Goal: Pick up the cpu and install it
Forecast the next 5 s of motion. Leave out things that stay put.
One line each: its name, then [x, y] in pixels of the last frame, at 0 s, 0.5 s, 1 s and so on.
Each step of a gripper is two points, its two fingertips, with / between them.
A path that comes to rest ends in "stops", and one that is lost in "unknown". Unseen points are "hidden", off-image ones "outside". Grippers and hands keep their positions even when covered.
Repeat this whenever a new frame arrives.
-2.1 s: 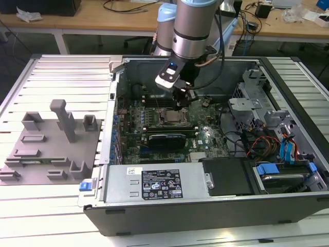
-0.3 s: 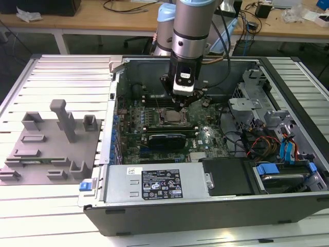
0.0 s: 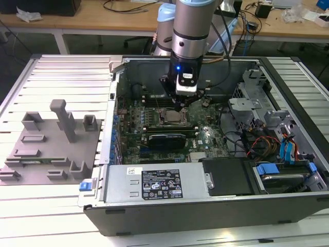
gripper: [178, 111]/[178, 111] [179, 111]/[179, 111] [179, 111]/[179, 111] [179, 111]/[179, 111] [180, 112]/[180, 112] [180, 112]/[180, 112] [179, 112]/[179, 112] [176, 113]/[176, 113] [170, 114]/[169, 114] [166, 115]/[166, 116] [166, 116]/[165, 116]

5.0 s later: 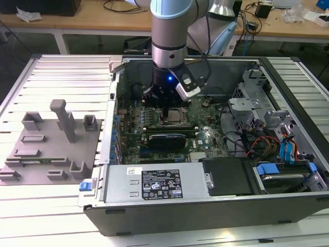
gripper: [166, 116]/[165, 116] [165, 118]/[164, 118] [164, 118]/[164, 118] [164, 119]/[164, 119] [164, 119]/[164, 119] [164, 118]/[164, 118] [164, 117]/[164, 117] [164, 116]/[164, 116] [165, 114]/[164, 114] [173, 114]/[173, 114] [176, 113]/[175, 113]

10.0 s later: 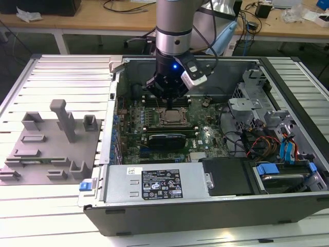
gripper: [168, 108]/[168, 108] [166, 108]/[165, 108] [160, 109]/[160, 109] [157, 109]/[157, 109] [157, 109]/[156, 109] [154, 109]/[154, 109] [149, 109]/[149, 109] [148, 109]/[148, 109] [148, 104]/[148, 104] [148, 99]/[148, 99] [149, 98]/[148, 98]

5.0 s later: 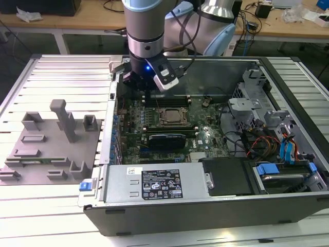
metal CPU socket lever: [156, 100] [158, 100] [162, 101] [169, 103] stops
gripper: [149, 98]/[148, 98] [153, 98]/[153, 98] [159, 98]/[159, 98] [162, 98]/[162, 98] [167, 99]/[166, 99] [171, 99]/[171, 99] [174, 99]/[174, 99] [176, 99]/[175, 99] stops

